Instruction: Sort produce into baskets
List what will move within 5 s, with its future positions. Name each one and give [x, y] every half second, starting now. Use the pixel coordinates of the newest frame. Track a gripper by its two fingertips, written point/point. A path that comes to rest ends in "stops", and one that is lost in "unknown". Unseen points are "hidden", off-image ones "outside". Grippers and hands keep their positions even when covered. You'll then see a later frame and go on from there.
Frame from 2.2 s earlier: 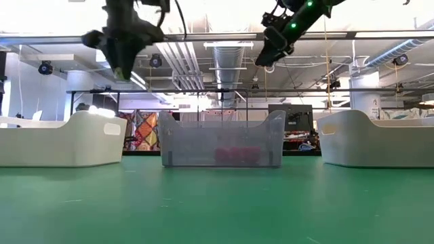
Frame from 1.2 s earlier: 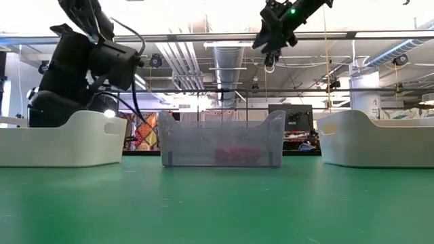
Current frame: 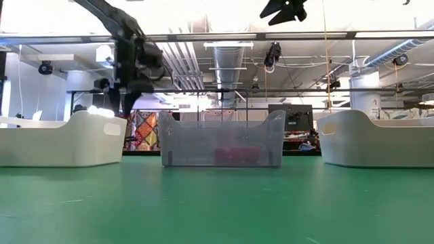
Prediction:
green produce piece: hidden hidden hidden hidden hidden hidden [117, 106] [90, 89] hidden hidden hidden
robot's left gripper: [118, 116]/[126, 117] [107, 134]/[108, 135] [83, 134]/[80, 137] [84, 147]/[78, 151] [75, 157]/[68, 158] [81, 155]/[79, 156] [117, 111]/[118, 110] [77, 108]/[77, 106] [35, 140]/[36, 139] [123, 94]/[130, 92] [98, 138]/[102, 142]
robot's right gripper: [261, 18]/[268, 25] [265, 27]/[272, 33] [271, 32]/[279, 39] [268, 29]/[276, 37] [270, 33]/[279, 41] [273, 36]/[281, 43] [266, 39]/[274, 47] [259, 51]/[265, 58] [257, 56]/[263, 62] [257, 43]/[265, 51] [266, 46]/[273, 55]

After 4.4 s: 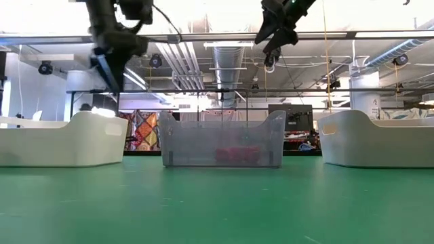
round red fruit: hidden hidden hidden hidden [174, 93] [190, 109] [198, 136] [205, 155] stops
robot's left gripper: [116, 97]/[121, 94] [99, 132]/[105, 134] [98, 153]/[95, 157] [103, 154]/[103, 155] [176, 96]/[177, 94] [195, 113]/[196, 112] [203, 140]/[203, 140] [211, 126]/[211, 123] outside outside outside
robot's right gripper: [257, 44]/[264, 52] [266, 46]/[273, 55] [265, 46]/[274, 55] [265, 46]/[273, 55] [274, 52]/[279, 58] [286, 57]/[287, 61] [288, 38]/[289, 50] [285, 15]/[289, 29] [269, 8]/[268, 22] outside/[288, 3] outside/[313, 5]

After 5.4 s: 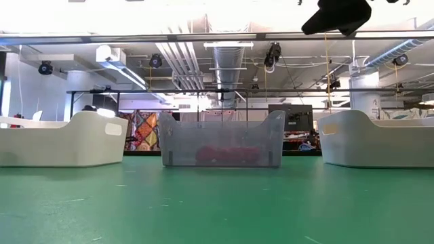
robot's left gripper: outside outside outside outside [55, 134]/[53, 135] [69, 130]/[64, 134] outside outside outside outside outside
robot's right gripper: [319, 8]/[305, 29] [309, 0]/[298, 23] outside/[298, 22] [311, 18]/[301, 38] [337, 49]/[319, 70] [357, 30]/[332, 58] [324, 23]/[313, 49] outside/[322, 33] outside/[318, 24] stops

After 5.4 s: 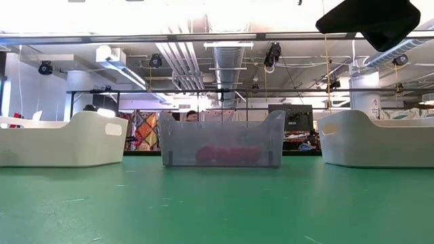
robot's left gripper: outside outside [70, 120]/[66, 121] [57, 131]/[52, 136] outside outside outside outside outside [108, 35]/[106, 34] [224, 98]/[224, 98]
robot's right gripper: outside/[319, 24] outside/[319, 24] outside/[365, 7] outside/[413, 9] outside/[385, 0] outside/[348, 15] outside/[347, 11] outside/[348, 15] outside/[348, 15] outside/[339, 16] outside/[346, 33]

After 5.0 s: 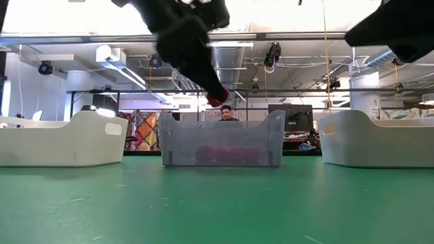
dark red fruit: [217, 97] [226, 138] [238, 157] stops
robot's left gripper: [224, 98]/[224, 98] [229, 128]/[229, 130] [214, 58]/[214, 54] [149, 38]/[144, 28] [111, 52]/[107, 43] [113, 63]/[108, 56] [114, 67]/[111, 62] [115, 71]/[111, 67] [115, 66]/[111, 62] stops
robot's right gripper: outside/[346, 33] [357, 7]/[333, 44] outside [261, 18]/[246, 34] [325, 3]/[310, 16] [367, 47]/[350, 59] [370, 53]/[359, 60] [345, 75]/[342, 77] stops

